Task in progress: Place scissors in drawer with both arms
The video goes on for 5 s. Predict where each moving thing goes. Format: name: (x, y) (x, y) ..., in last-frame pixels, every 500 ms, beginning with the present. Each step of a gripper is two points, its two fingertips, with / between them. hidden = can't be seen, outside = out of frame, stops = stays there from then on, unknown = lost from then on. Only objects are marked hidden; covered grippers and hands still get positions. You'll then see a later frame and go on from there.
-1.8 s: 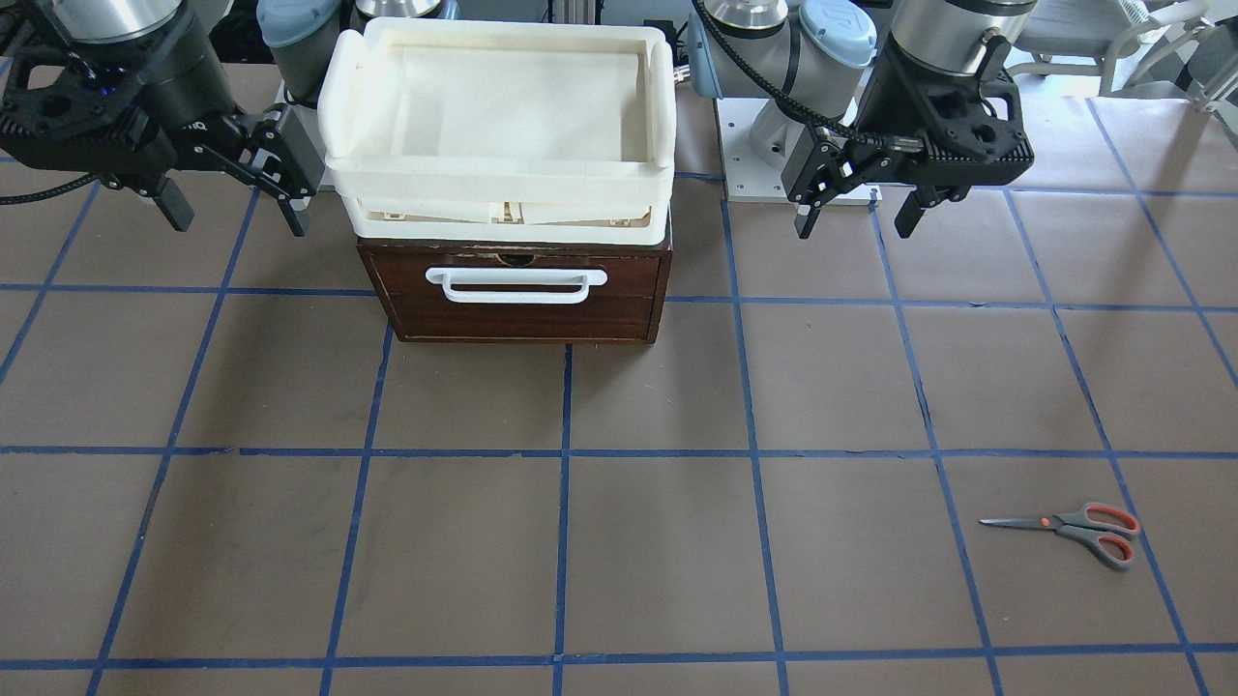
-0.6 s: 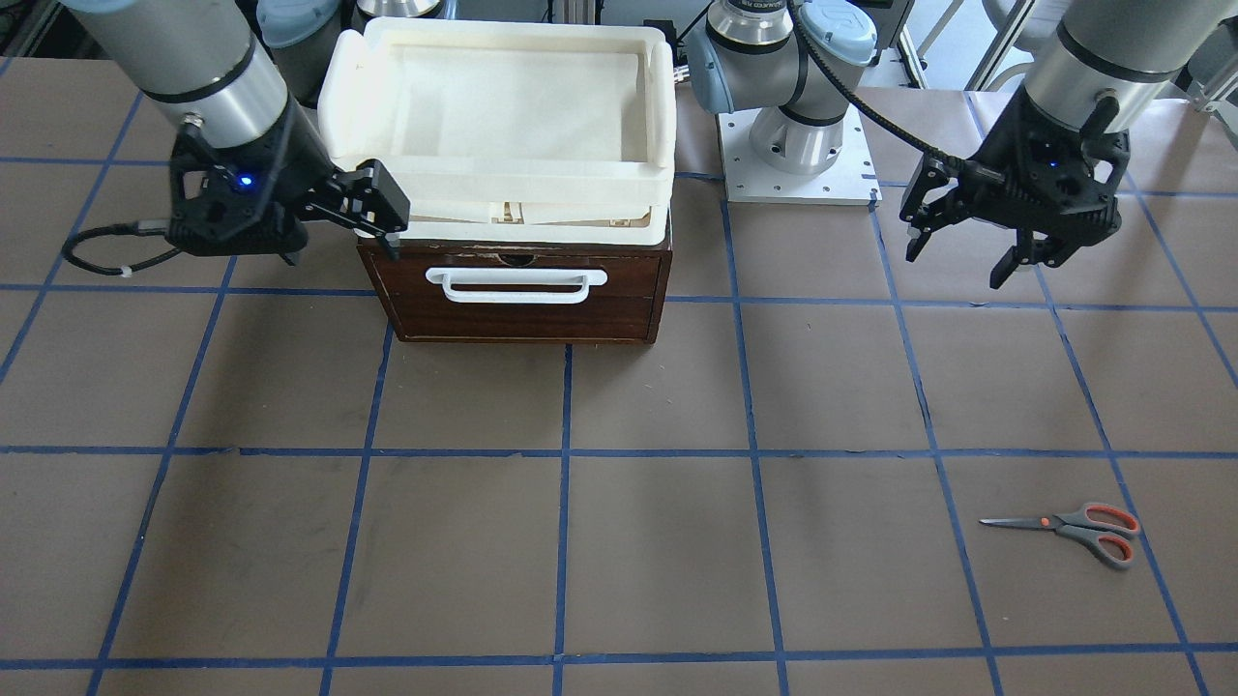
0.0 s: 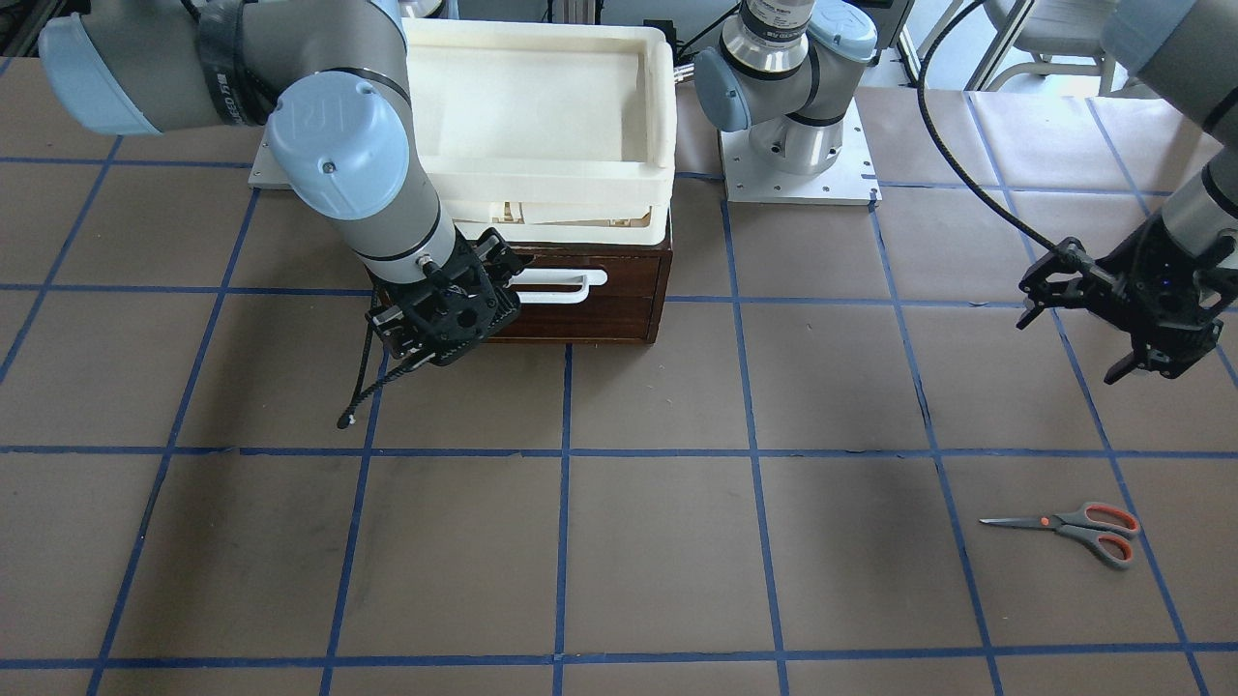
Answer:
robot's left gripper: (1096, 376)/(1018, 327) (1131, 437)/(1073, 371) (1130, 493)/(1098, 423) (1092, 513)/(1081, 446) (1103, 537)/(1082, 468) (1084, 556)/(1061, 487) (1078, 557)/(1056, 489) (1073, 556)/(1053, 489) (1071, 554)/(1057, 500) (1063, 543)/(1057, 514) (1071, 541)/(1065, 514)
robot's right gripper: (498, 291)/(430, 336) (485, 294)/(461, 367) (516, 294)/(515, 367) (519, 298)/(521, 369) (509, 284)/(512, 356) stops

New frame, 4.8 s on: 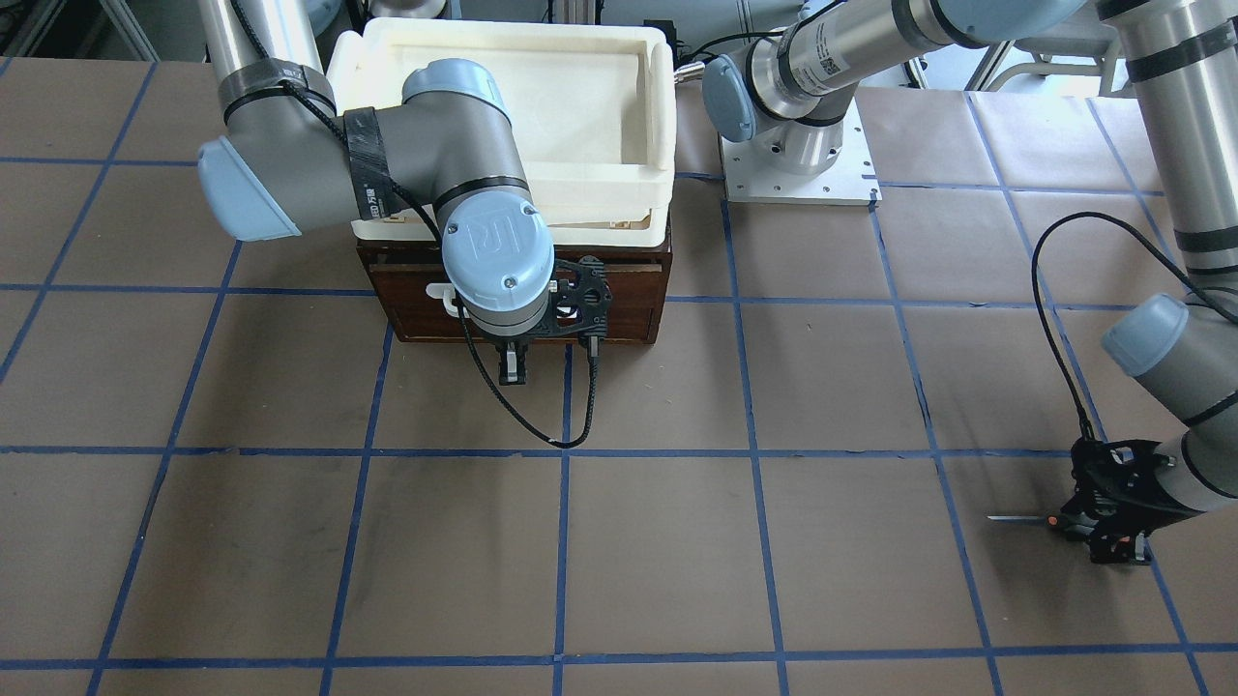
scissors with orange-grey handles: (1085, 526) (1094, 519) (1102, 512) (1097, 503) (1091, 494) (1085, 485) (1078, 478) stops
wooden drawer with white handle: (515, 226) (515, 240) (514, 254) (514, 260) (513, 266) (511, 280) (507, 309) (507, 324) (508, 334) (510, 341) (511, 346)
robot's left gripper: (1066, 542)/(1060, 515) (1086, 537)/(1079, 510) (1091, 530)/(1084, 502) (1092, 523)/(1084, 495) (1082, 511)/(1076, 482) (1072, 501)/(1065, 471) stops
robot's right gripper: (510, 304)/(510, 350) (508, 332)/(508, 372) (508, 333)/(507, 395) (508, 337)/(507, 395) (506, 352)/(505, 401) (504, 380)/(502, 429) (493, 403)/(489, 454) (494, 419)/(490, 470) (497, 434)/(493, 485) (499, 443)/(495, 495) (501, 452)/(497, 504)

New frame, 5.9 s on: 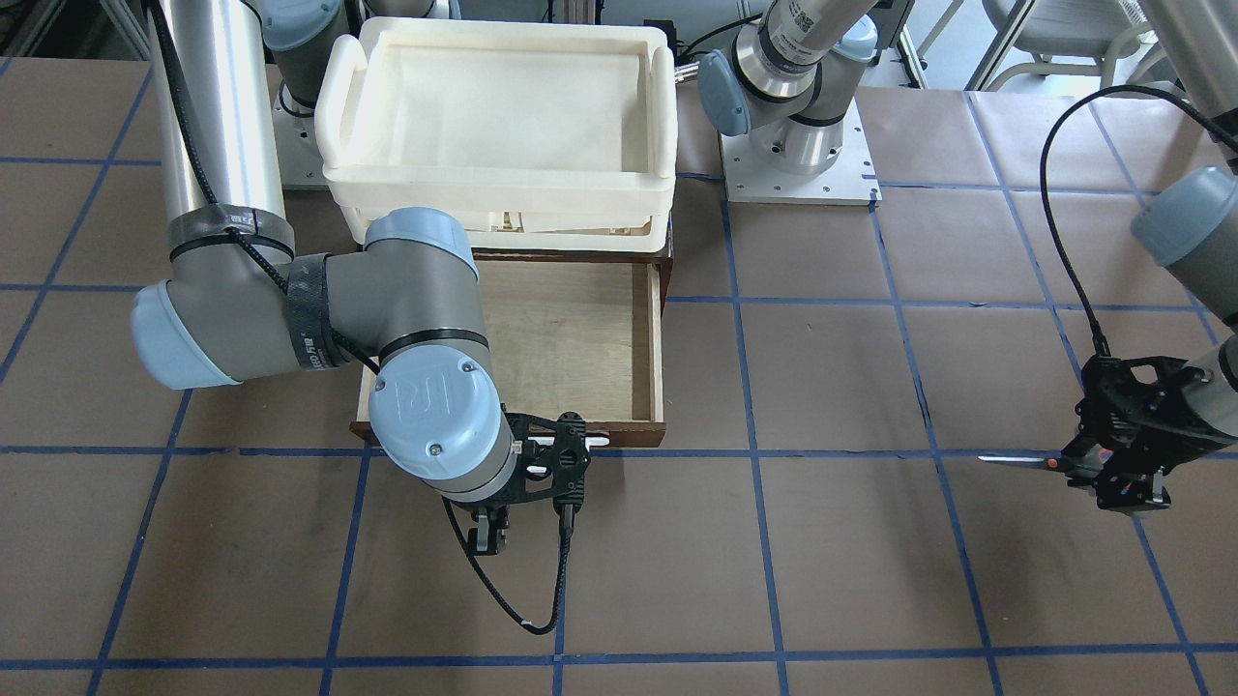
scissors with orange-grey handles: (1076, 466) (1074, 461) (1030, 444) (903, 404) (776, 364) (669, 338) (612, 342) (559, 346) (554, 351) stops
robot's left gripper: (1067, 488)/(1060, 458) (1067, 485)/(1060, 456) (1046, 472)/(1039, 441) (911, 422)/(907, 390) (744, 366)/(742, 334) (654, 354)/(650, 324) (572, 356)/(569, 327) (551, 359)/(549, 331) (541, 362)/(539, 335) (539, 361)/(537, 333) (537, 374)/(532, 314)
robot's right gripper: (498, 456)/(494, 512) (490, 444)/(481, 523) (445, 373)/(423, 461) (358, 249)/(284, 321) (345, 179)/(241, 203) (330, 170)/(222, 169) (328, 170)/(220, 166) (331, 179)/(224, 172) (333, 184)/(225, 178) (333, 192)/(224, 187) (333, 196)/(224, 190)

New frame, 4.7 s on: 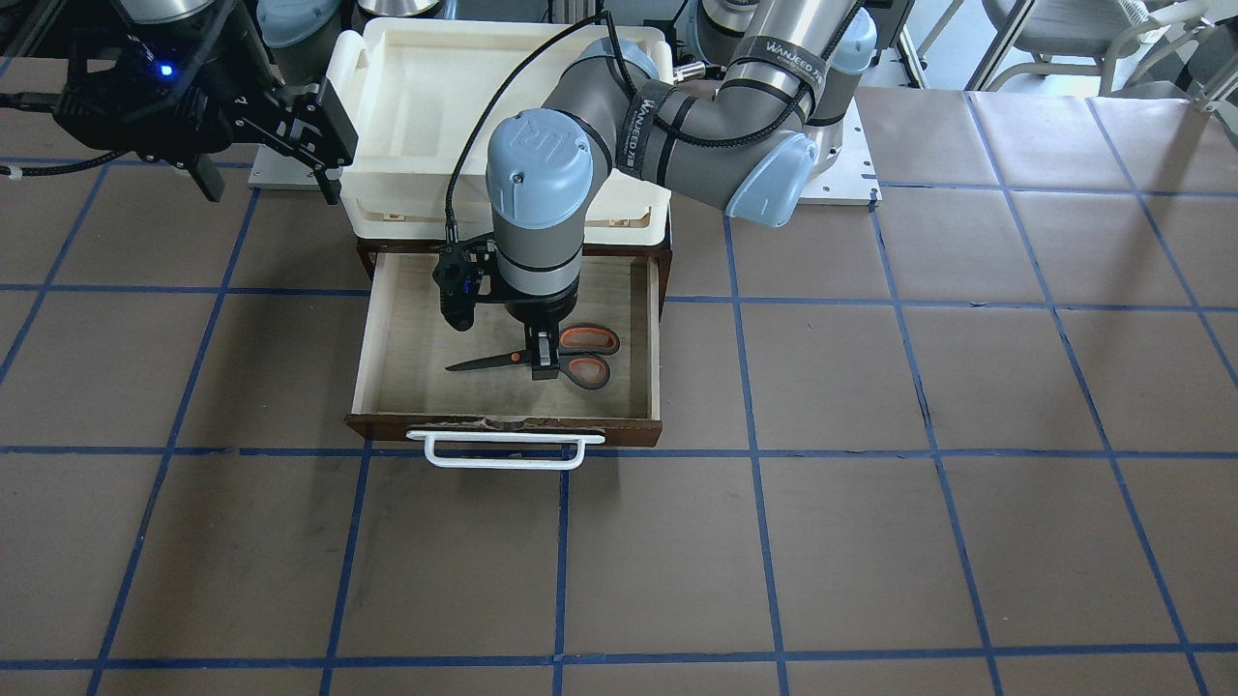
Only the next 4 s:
robot's left gripper: (539, 364)/(537, 329) (538, 372)/(531, 308) (651, 367)/(618, 299) (818, 293)/(740, 238) (913, 244)/(815, 224) (926, 224)/(831, 226) (910, 228)/(818, 227) stops

